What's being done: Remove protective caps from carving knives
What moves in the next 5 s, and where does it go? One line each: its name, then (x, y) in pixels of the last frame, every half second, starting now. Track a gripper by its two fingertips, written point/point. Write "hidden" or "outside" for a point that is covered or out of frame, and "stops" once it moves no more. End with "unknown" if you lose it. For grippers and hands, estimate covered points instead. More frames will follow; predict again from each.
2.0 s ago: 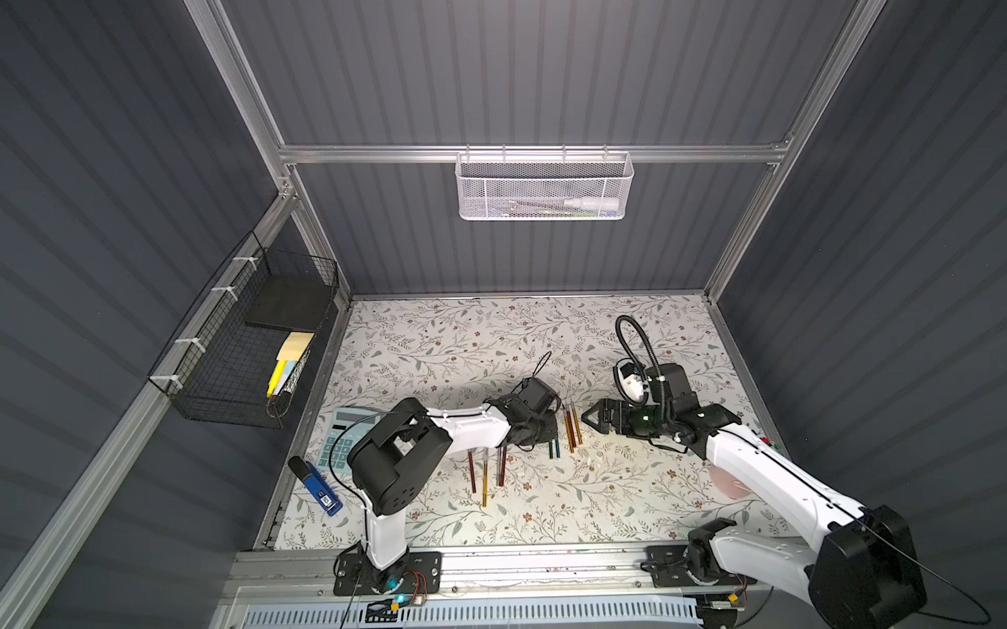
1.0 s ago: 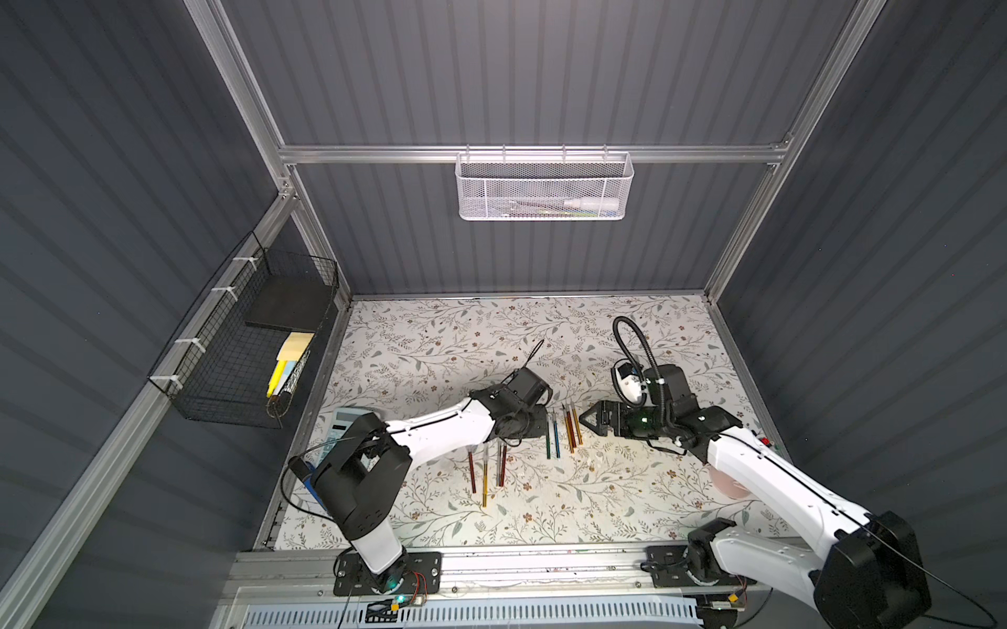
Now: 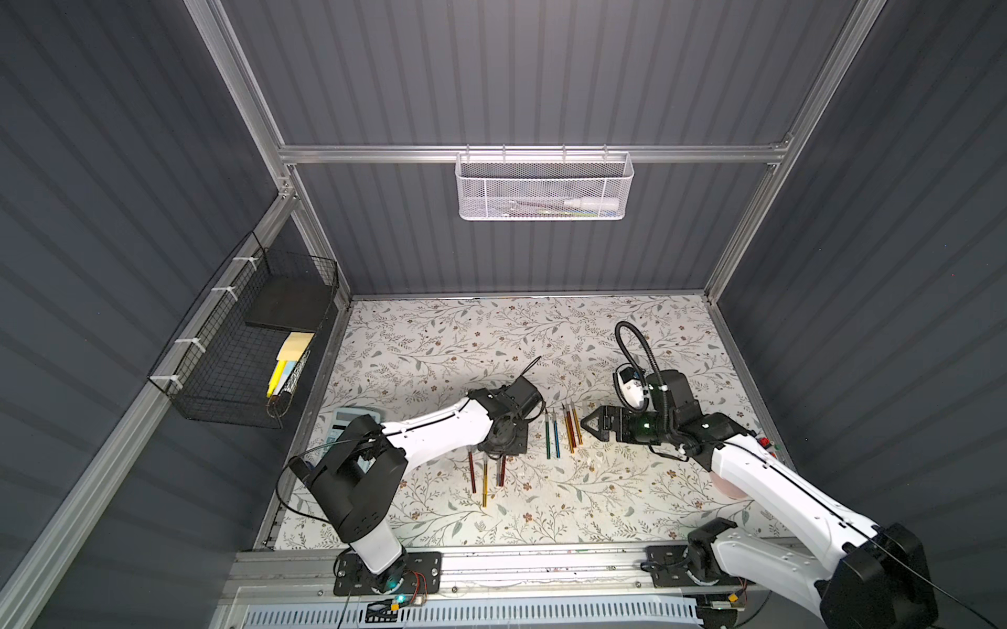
red carving knife: (504, 462) (504, 462) (504, 462) (516, 457) (534, 449) (559, 447) (567, 449) stops
left gripper: (505, 453)/(516, 453) (502, 456)/(513, 456) (502, 457)/(510, 457) (514, 451)/(520, 451) (533, 443)/(539, 442) (559, 439)/(564, 436) (567, 439)/(572, 436) (570, 440)/(574, 437) stops
right gripper: (581, 423)/(603, 440) (581, 425)/(603, 442) (581, 425)/(603, 442) (580, 424)/(601, 441) (578, 421)/(598, 438) (571, 414)/(588, 428) (568, 414)/(580, 426) stops

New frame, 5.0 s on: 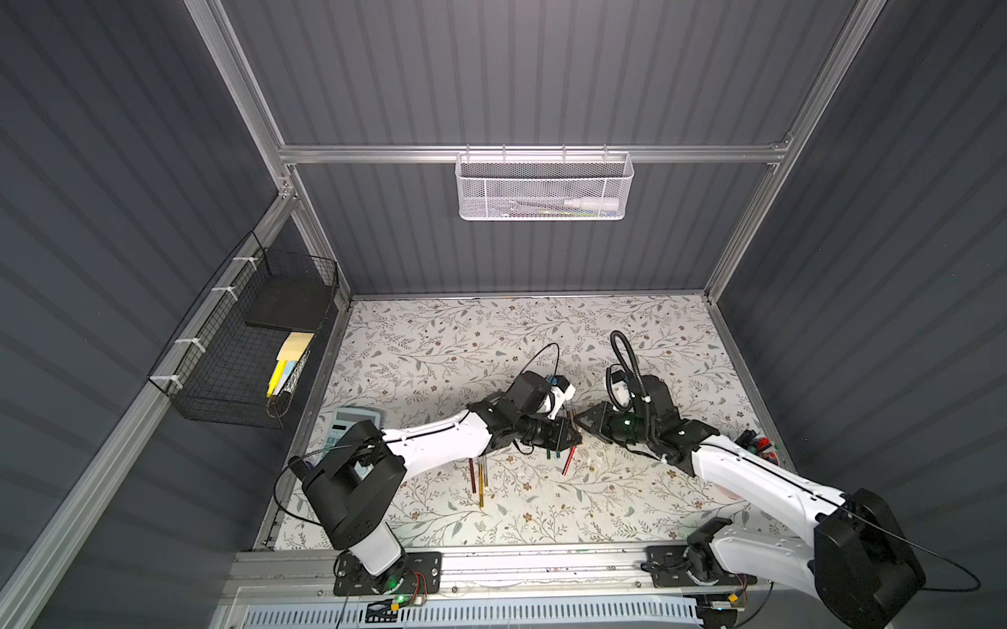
red carving knife: (573, 450) (576, 451) (578, 451) (581, 451) (583, 451) (584, 451) (576, 464) (564, 476) (550, 473) (536, 461) (532, 459)
left gripper: (576, 442)/(581, 439) (580, 444)/(585, 441) (583, 444)/(588, 441) (585, 442)/(590, 439) (588, 441)/(592, 438) (588, 442)/(593, 439) (582, 454)/(587, 451) (569, 467)/(574, 463) (553, 465)/(559, 463) (537, 458)/(543, 457) (531, 456)/(537, 456)
right gripper: (573, 417)/(576, 421) (580, 419)/(583, 423) (583, 419)/(586, 424) (585, 417)/(588, 421) (587, 415)/(590, 420) (587, 415)/(590, 420) (601, 403)/(603, 407) (613, 394)/(615, 399) (617, 403)/(620, 407) (614, 421)/(617, 426) (612, 428)/(617, 432)

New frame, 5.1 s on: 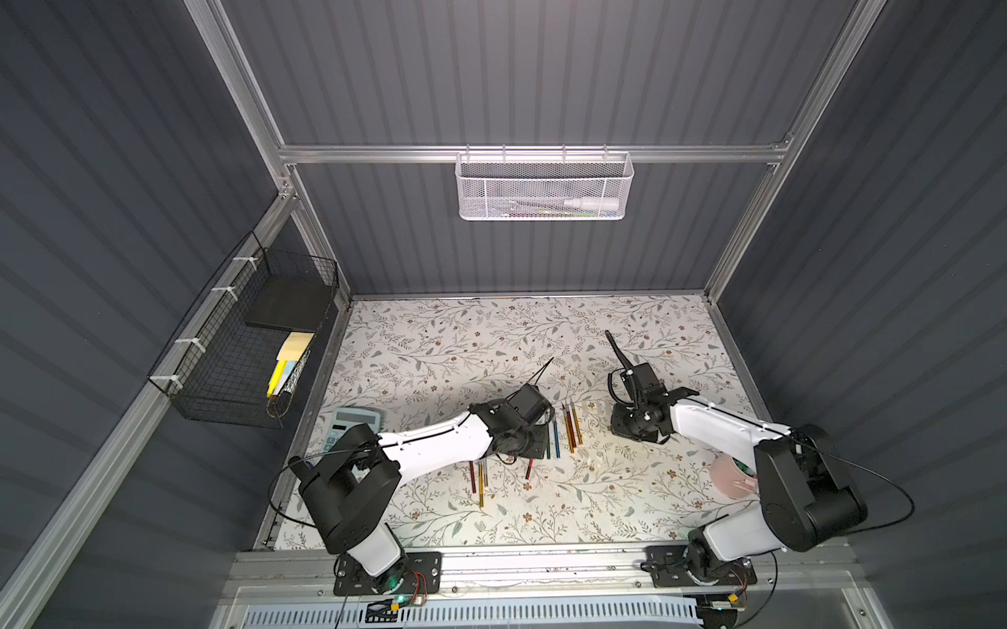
red carving knife: (532, 459) (533, 458) (535, 456) (535, 456) (535, 454) (536, 449) (536, 445) (537, 441) stops
left gripper: (530, 456)/(537, 456) (532, 454)/(538, 454) (533, 453)/(540, 453) (533, 453)/(540, 453) (533, 450)/(540, 450) (533, 446)/(540, 446) (533, 442)/(540, 442) (535, 438)/(541, 438) stops
right gripper: (612, 429)/(617, 432) (613, 430)/(618, 433) (614, 431)/(618, 434) (613, 430)/(619, 435) (607, 429)/(618, 437) (599, 428)/(614, 441) (590, 427)/(610, 444) stops

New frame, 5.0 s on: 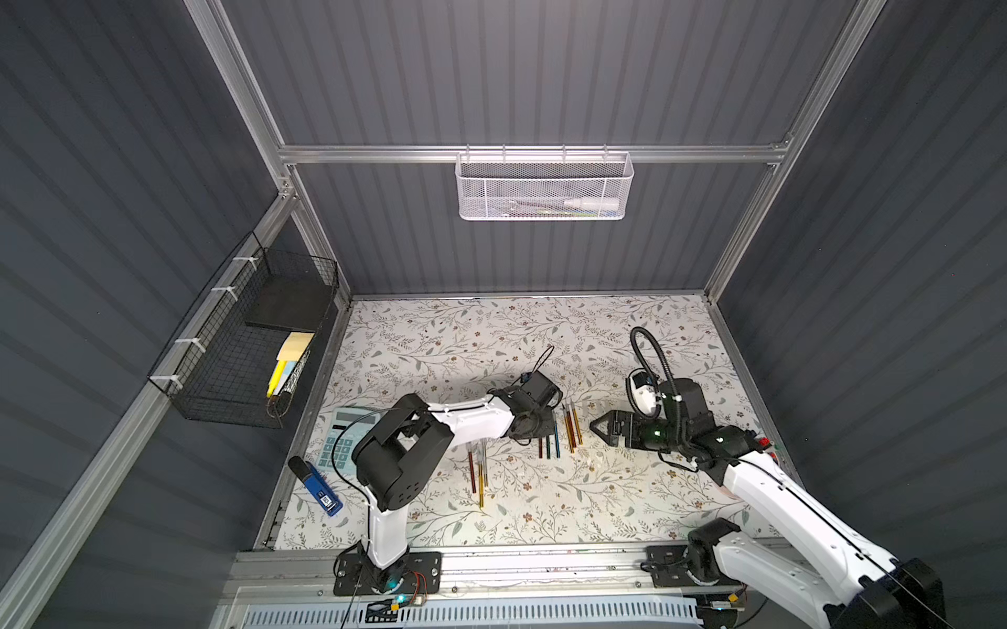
silver carving knife: (483, 462) (483, 462) (483, 462) (483, 462) (483, 462) (483, 462) (484, 462) (487, 462) (490, 460) (518, 452) (553, 442)
left gripper: (537, 432)/(544, 432) (535, 431)/(544, 431) (535, 431)/(544, 431) (532, 432)/(541, 432) (510, 441)/(521, 441) (489, 455)/(500, 455) (484, 461)/(493, 461) (484, 464)/(491, 464) (487, 460)/(493, 460) (516, 450)/(522, 449) (552, 439)/(557, 436)
right gripper: (588, 425)/(610, 445) (590, 425)/(612, 445) (590, 425)/(612, 447) (590, 426)/(612, 448) (588, 427)/(610, 448) (585, 428)/(607, 448) (584, 428)/(606, 448) (584, 428)/(606, 448) (585, 426)/(607, 447) (581, 419)/(601, 437) (575, 409)/(593, 425)

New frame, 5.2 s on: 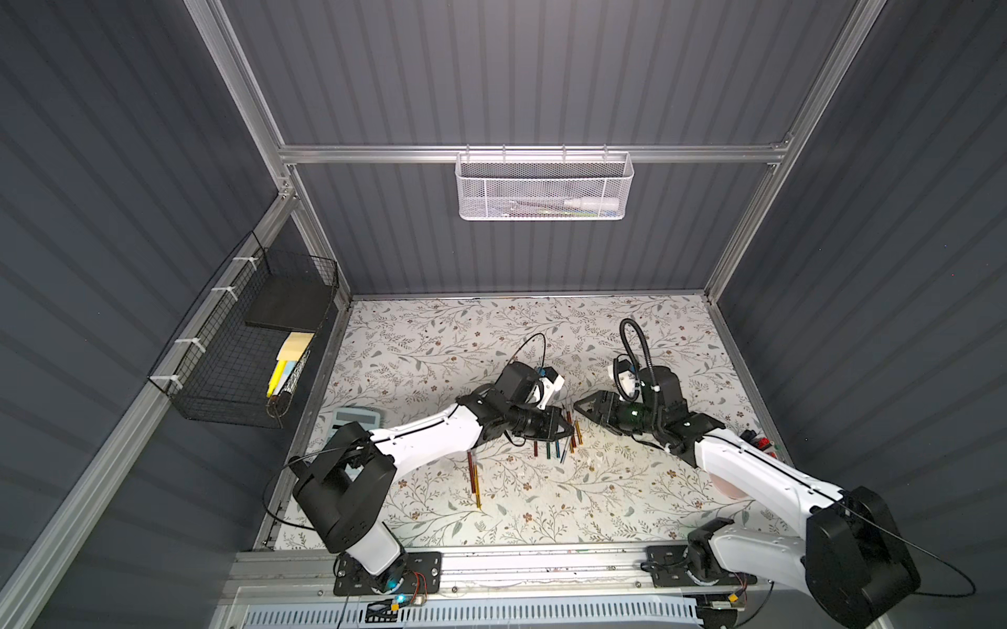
right gripper: (573, 406)/(590, 420) (571, 406)/(584, 418) (574, 406)/(582, 415) (574, 406)/(579, 412) (579, 407)/(583, 413) (583, 409)/(586, 413) (585, 408)/(588, 412) (586, 406)/(589, 411) (592, 403)/(595, 408) (598, 399)/(601, 404) (604, 408)/(607, 414)

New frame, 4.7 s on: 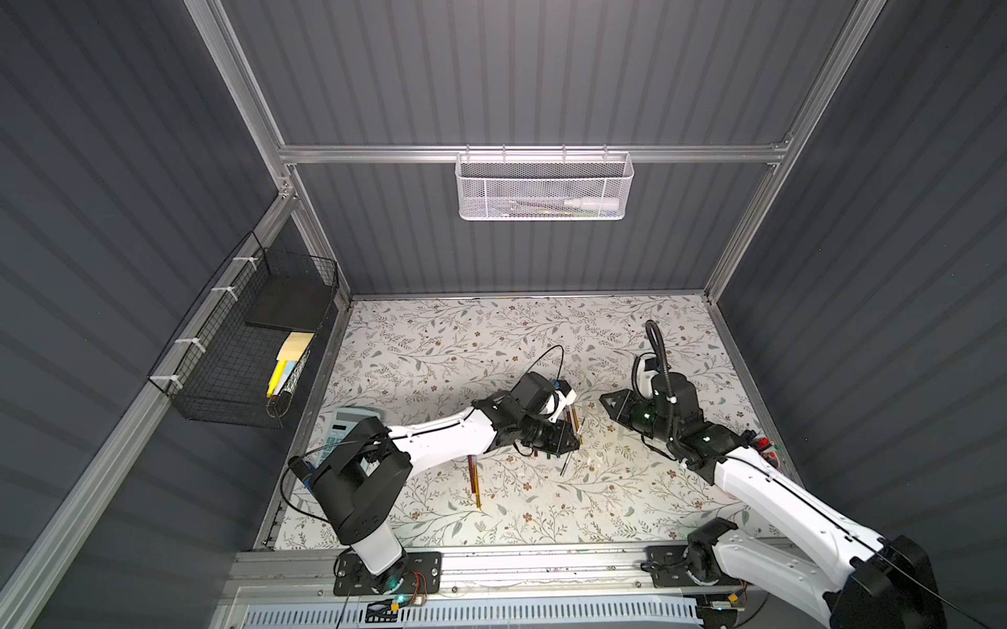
silver carving knife: (570, 453) (556, 456) (540, 447) (529, 440) stops
left gripper: (573, 448)/(577, 445) (558, 451)/(564, 448) (539, 448)/(545, 446) (527, 442)/(534, 441) (524, 440)/(531, 440) stops
right gripper: (599, 398)/(603, 403) (607, 415)/(610, 421) (615, 435)/(620, 441) (611, 439)/(615, 443) (606, 438)/(611, 441) (603, 436)/(610, 441) (600, 430)/(610, 441) (587, 429)/(604, 444) (576, 431)/(598, 449) stops

